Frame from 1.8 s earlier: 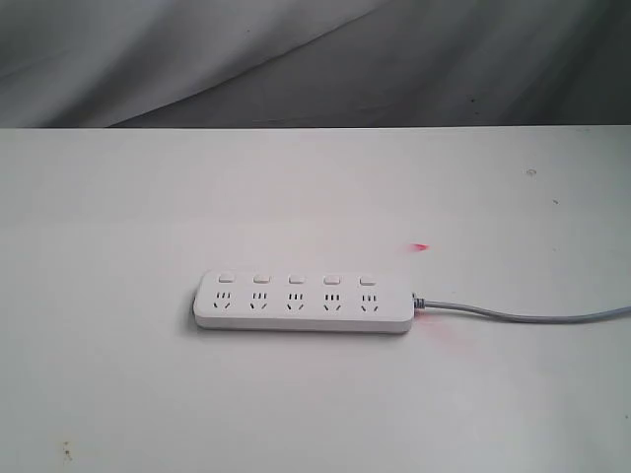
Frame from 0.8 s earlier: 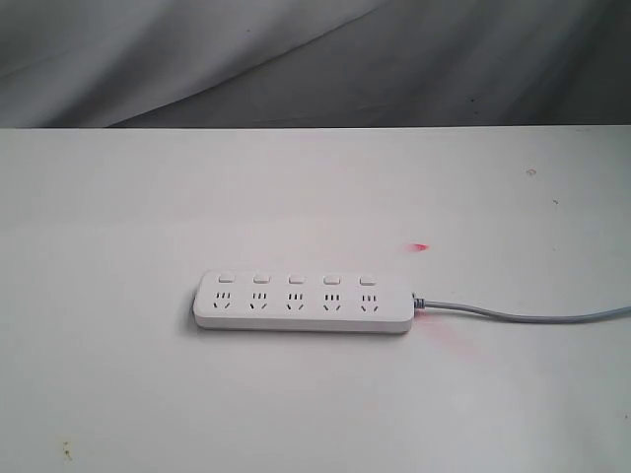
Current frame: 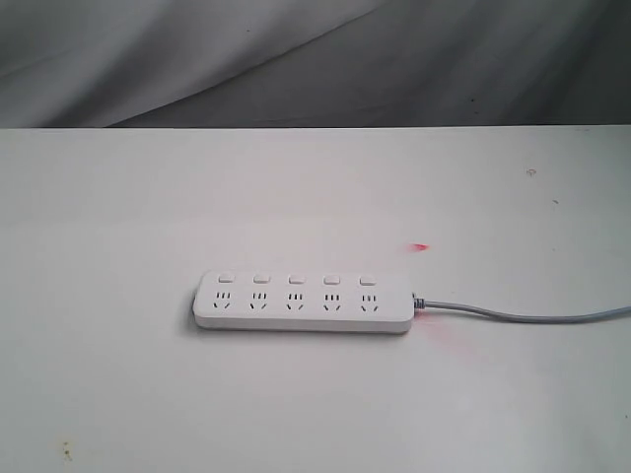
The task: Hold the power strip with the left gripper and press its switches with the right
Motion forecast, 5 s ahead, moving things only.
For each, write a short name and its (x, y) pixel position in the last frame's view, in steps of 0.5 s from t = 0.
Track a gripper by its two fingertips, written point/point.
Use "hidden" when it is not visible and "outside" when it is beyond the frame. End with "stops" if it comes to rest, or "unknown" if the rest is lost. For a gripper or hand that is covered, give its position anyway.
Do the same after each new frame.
robot's left gripper: outside outside outside outside (14, 50)/(15, 50) (50, 101)/(51, 101) (78, 116)/(78, 116) (97, 157)/(97, 158) (134, 212)/(134, 213) (143, 214)/(143, 250) (165, 244)/(162, 280)

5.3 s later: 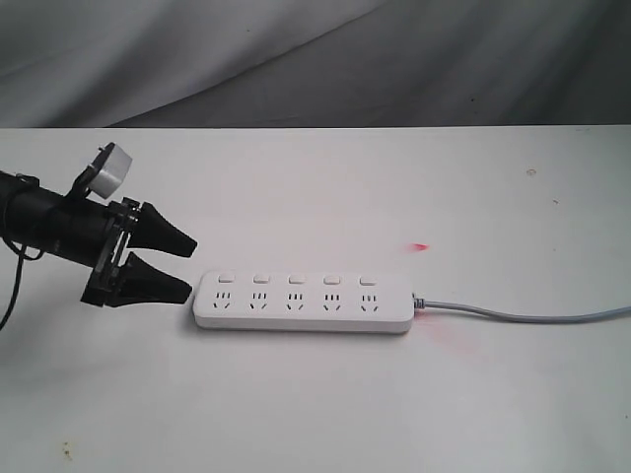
robot's left gripper: (192, 244)/(185, 286) (201, 247)/(195, 288) (216, 259)/(203, 310) (229, 271)/(213, 323) (229, 275)/(212, 330) (230, 272)/(215, 325) (229, 272)/(215, 326) (222, 279)/(210, 320) stops

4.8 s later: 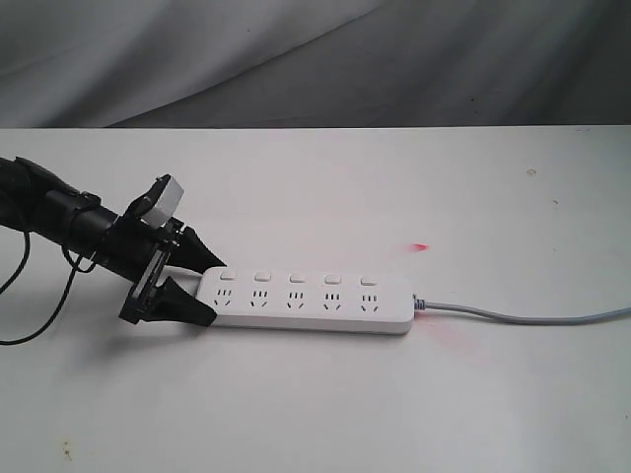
robot's right gripper: outside outside outside outside (519, 121)/(519, 121) (357, 239)/(357, 239) (300, 193)/(300, 193) (231, 219)/(231, 219) (208, 264)/(208, 264) (213, 280)/(213, 280) (219, 283)/(219, 283)

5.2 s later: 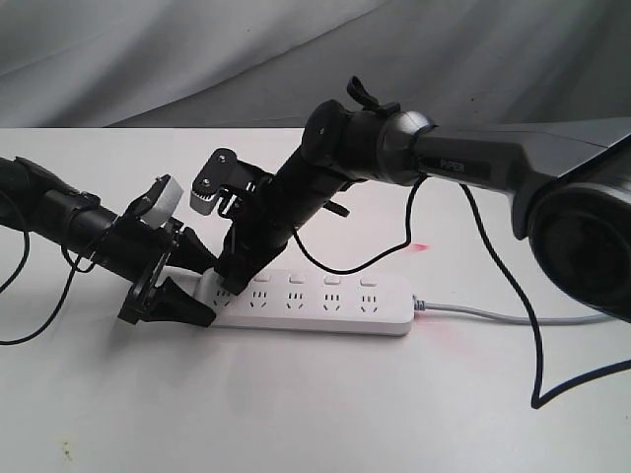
robot's right gripper: (220, 282)/(220, 282) (226, 288)/(226, 288) (221, 292)/(221, 292) (217, 289)/(217, 289) (244, 226)/(244, 226) (247, 281)/(247, 281) (256, 286)/(256, 286) (260, 292)/(260, 292) (255, 298)/(255, 298) (265, 300)/(265, 300) (263, 302)/(263, 302)

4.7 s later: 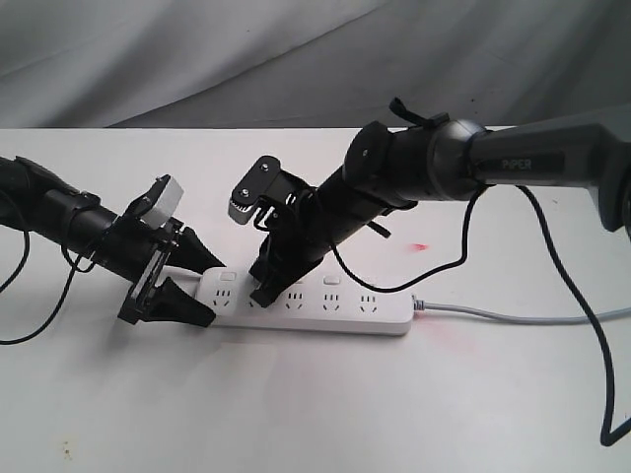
robot's right gripper: (266, 303)/(266, 303) (265, 301)/(265, 301) (271, 296)/(271, 296) (272, 244)/(272, 244) (289, 288)/(289, 288) (288, 286)/(288, 286) (291, 287)/(291, 287) (291, 297)/(291, 297) (301, 298)/(301, 298) (327, 233)/(327, 233) (320, 280)/(320, 280)

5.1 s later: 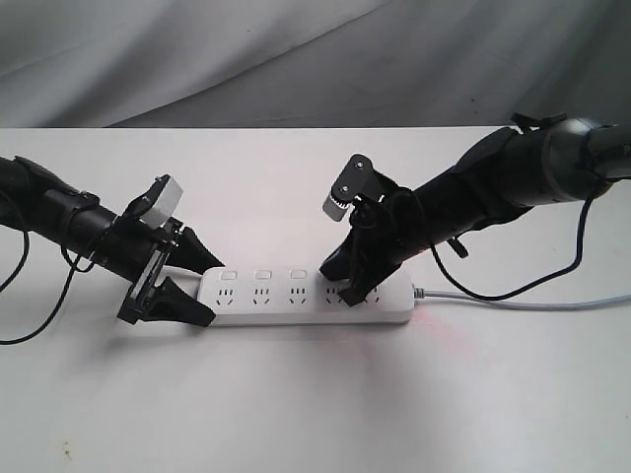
robot's right gripper: (320, 286)/(320, 286) (320, 287)/(320, 287) (323, 297)/(323, 297) (331, 301)/(331, 301) (328, 265)/(328, 265) (350, 257)/(350, 257) (356, 291)/(356, 291) (356, 285)/(356, 285) (366, 300)/(366, 300) (354, 234)/(354, 234) (404, 73)/(404, 73)

